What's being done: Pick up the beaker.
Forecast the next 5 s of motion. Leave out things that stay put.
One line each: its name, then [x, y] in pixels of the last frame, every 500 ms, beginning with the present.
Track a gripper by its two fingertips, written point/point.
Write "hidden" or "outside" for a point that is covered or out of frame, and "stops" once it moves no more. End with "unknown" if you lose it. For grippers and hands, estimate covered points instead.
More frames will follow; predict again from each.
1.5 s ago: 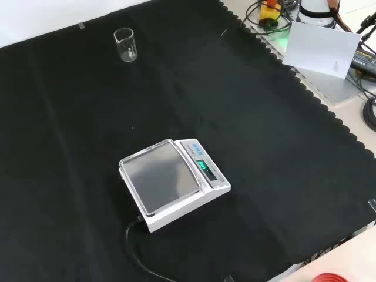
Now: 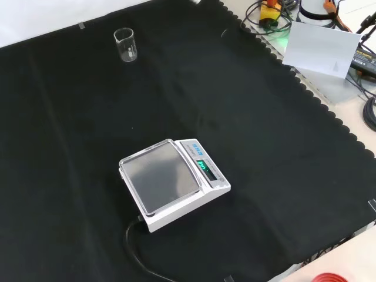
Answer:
robot gripper: [196, 2]/[166, 0] [166, 10]/[136, 0] [147, 10]/[115, 0] [138, 24]/[104, 12] [131, 32]/[99, 19] [125, 33]/[93, 19] [130, 41]/[98, 27] [135, 49]/[103, 36] [138, 53]/[109, 41] [138, 55]/[115, 44] [136, 58]/[113, 47]

